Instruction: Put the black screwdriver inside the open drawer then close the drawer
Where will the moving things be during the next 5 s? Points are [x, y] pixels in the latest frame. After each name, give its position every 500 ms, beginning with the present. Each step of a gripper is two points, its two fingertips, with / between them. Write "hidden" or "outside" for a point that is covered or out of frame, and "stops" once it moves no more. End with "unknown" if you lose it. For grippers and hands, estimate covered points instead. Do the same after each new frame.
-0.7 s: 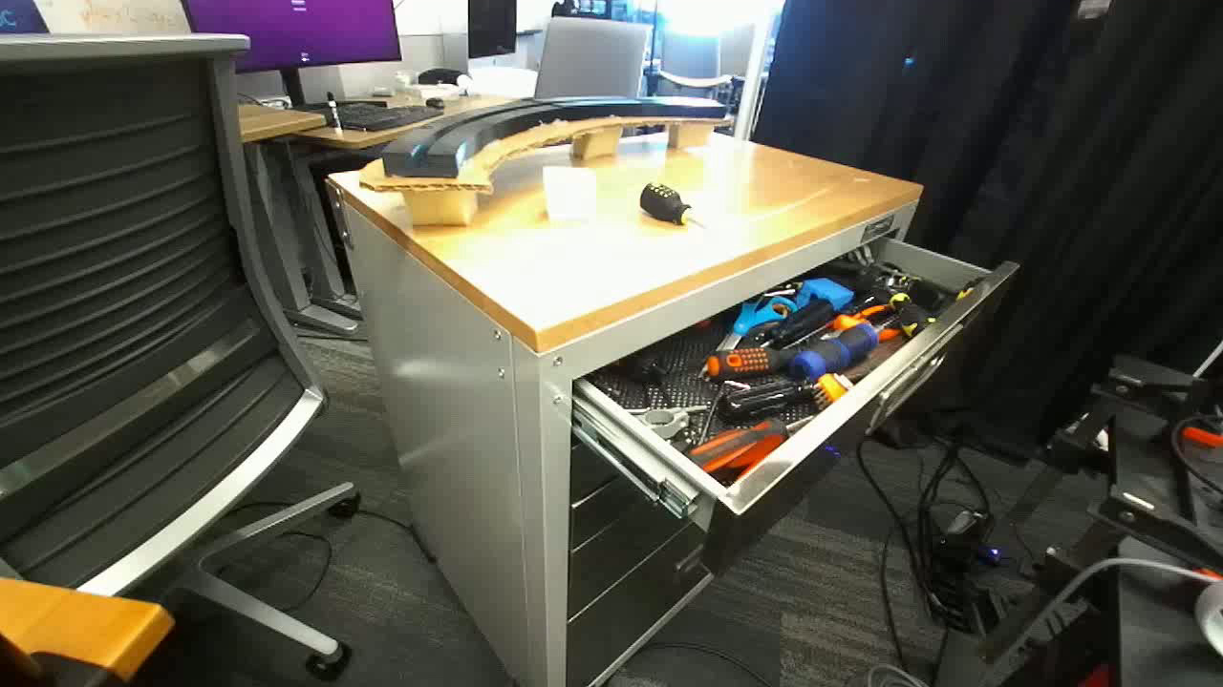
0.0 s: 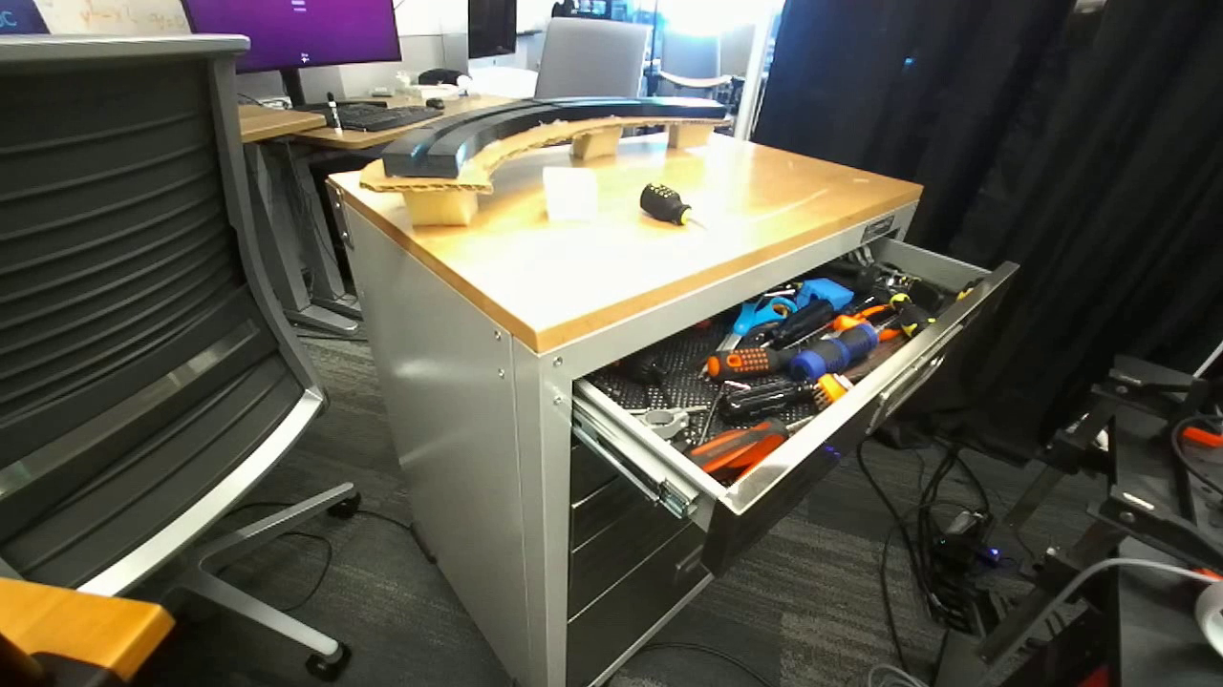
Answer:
black screwdriver with yellow dots: [669, 206] [669, 206] [669, 206] [669, 206] [669, 206] [669, 206] [669, 206] [669, 206] [720, 217] [774, 228] [811, 245]
gripper: [1079, 32]/[1074, 49] [1079, 32]/[1074, 49] [1072, 40]/[1068, 59] [1074, 49]/[1070, 68] [1044, 56]/[1038, 74] [862, 112]/[848, 123] [733, 173]/[708, 187] [682, 197]/[653, 200] [669, 206]/[654, 209] [716, 229]/[710, 231] [784, 248]/[790, 259]

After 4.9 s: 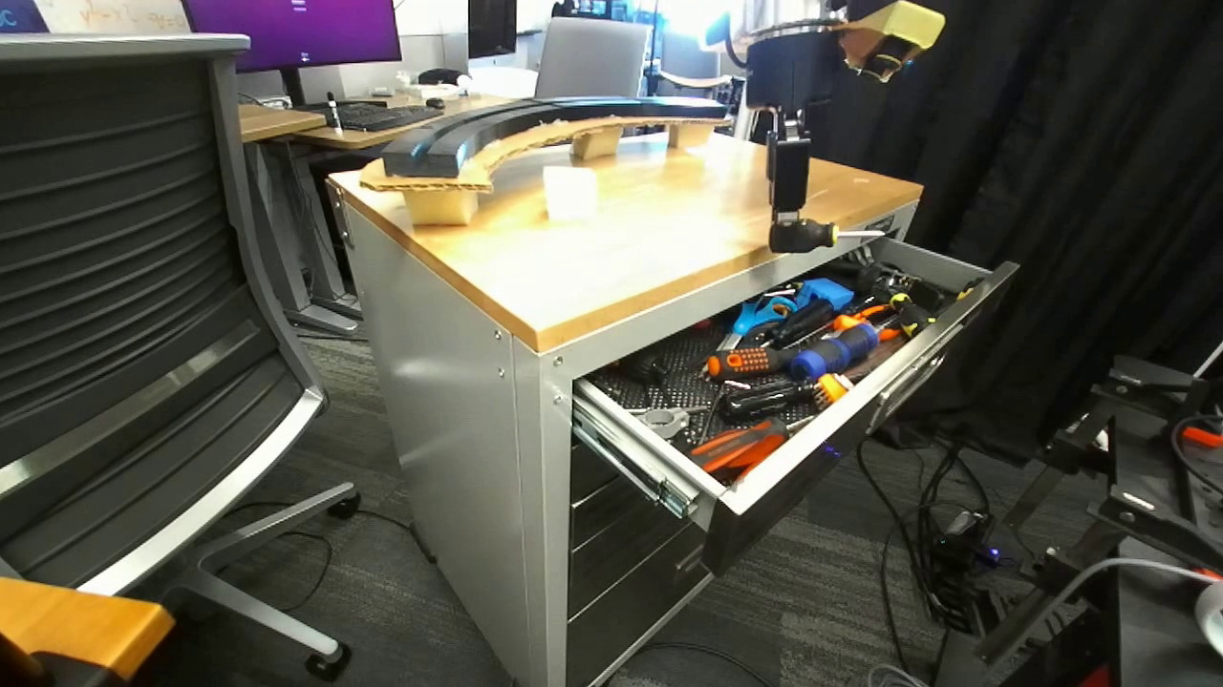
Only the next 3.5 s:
black screwdriver with yellow dots: [814, 237] [802, 269] [791, 302] [780, 332] hidden hidden hidden hidden
black-fronted tool drawer: [793, 372] [793, 372] [793, 372] [792, 372] [774, 366] [756, 360] [730, 354] [722, 351]
gripper: [782, 245]/[785, 252] [810, 247]/[814, 268] [920, 234]/[898, 257] [1034, 281]/[994, 304] [991, 305]/[973, 316] [923, 299]/[921, 301] [864, 285]/[862, 287] [852, 286]/[849, 290]

